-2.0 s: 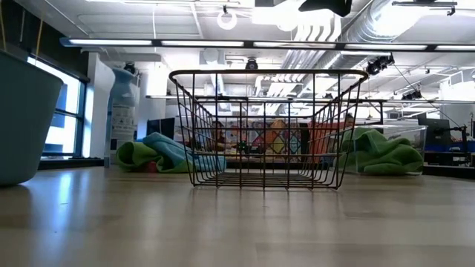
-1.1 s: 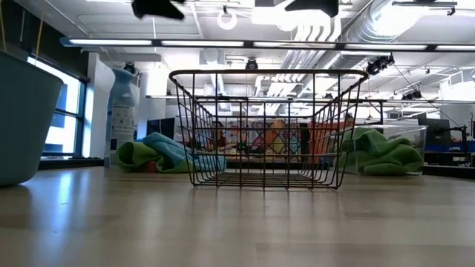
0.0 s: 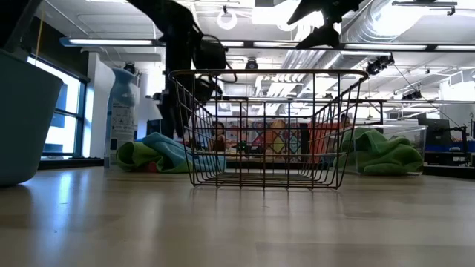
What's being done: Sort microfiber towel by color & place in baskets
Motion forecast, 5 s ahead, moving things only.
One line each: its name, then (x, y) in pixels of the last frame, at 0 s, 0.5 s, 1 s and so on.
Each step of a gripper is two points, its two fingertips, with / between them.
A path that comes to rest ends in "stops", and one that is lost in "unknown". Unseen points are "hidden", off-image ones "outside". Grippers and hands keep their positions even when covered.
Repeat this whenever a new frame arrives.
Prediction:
blue microfiber towel: (180, 154) (180, 154) (180, 147) (181, 102) (197, 36) (167, 19) (48, 6) hidden hidden (22, 30) hidden
robot's left gripper: (170, 132)/(178, 136) (169, 142)/(174, 144) (175, 128)/(175, 128) (184, 44)/(184, 44) outside outside outside outside outside outside outside
robot's right gripper: (288, 24)/(296, 47) (287, 26)/(298, 49) (287, 26)/(298, 49) (279, 11)/(288, 36) outside/(279, 16) outside outside outside outside stops

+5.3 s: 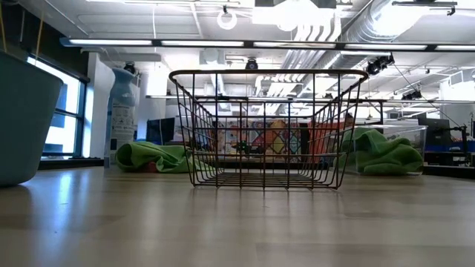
robot's left gripper: outside outside outside outside outside outside outside outside (183, 11)/outside (181, 32)/(185, 7) (183, 27)/(184, 2)
robot's right gripper: outside outside outside outside outside outside outside outside outside/(337, 22) outside/(469, 31) outside

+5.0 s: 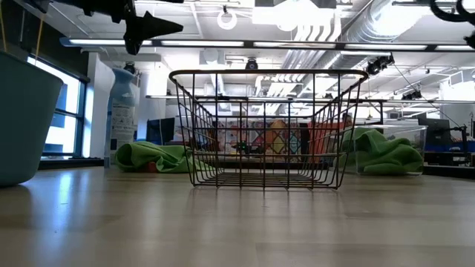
blue microfiber towel: hidden hidden hidden (466, 68) (407, 53) (308, 28) (248, 12) (248, 10) (248, 9) (214, 17) (115, 18)
robot's left gripper: (183, 27)/(184, 2) (183, 28)/(184, 2) (183, 28)/(184, 2) (183, 28)/(185, 4) outside outside outside outside outside outside outside

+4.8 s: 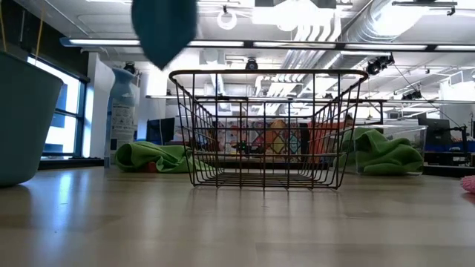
blue microfiber towel: (163, 21) (34, 10) hidden hidden hidden hidden hidden hidden hidden hidden hidden
blue plastic basket: (24, 119) (24, 119) (24, 119) (24, 119) (24, 119) (24, 119) (24, 119) (24, 119) (24, 118) (30, 117) (39, 115)

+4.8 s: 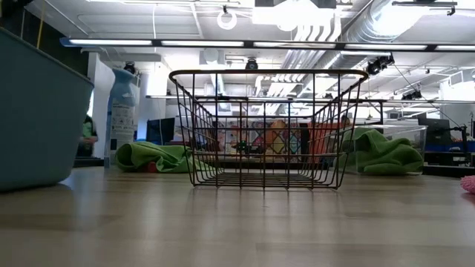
green microfiber towel: (160, 158) (160, 158) (160, 158) (160, 158) (160, 158) (160, 158) (160, 158) (160, 158) (160, 158) (168, 144) (187, 109)
robot's left gripper: outside outside outside outside (185, 5)/outside (207, 55)/(214, 46) (173, 116)/(181, 117) (167, 141)/(172, 144) (167, 148)/(171, 152) (163, 146)/(163, 146) (178, 74)/(178, 74)
robot's right gripper: outside outside outside outside outside outside/(305, 7) (306, 14)/(310, 26) (306, 15)/(312, 29) (304, 14)/(311, 28) (304, 14)/(310, 28) (299, 9)/(306, 23)

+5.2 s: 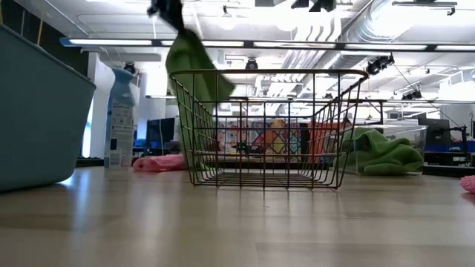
green microfiber towel: (195, 95) (206, 75) (217, 55) (232, 42) (240, 43) (273, 44) (329, 49) (351, 77) (362, 110) (369, 127) (372, 135)
robot's left gripper: (184, 38)/(184, 38) outside outside outside outside outside (214, 13)/(216, 8) (202, 19)/(205, 11) (199, 7)/outside stops
robot's right gripper: outside/(293, 9) outside/(265, 6) outside outside outside outside (303, 7)/(303, 7) (337, 40)/(337, 40) (347, 89)/(347, 89) (358, 117)/(358, 117) (359, 141)/(359, 141)

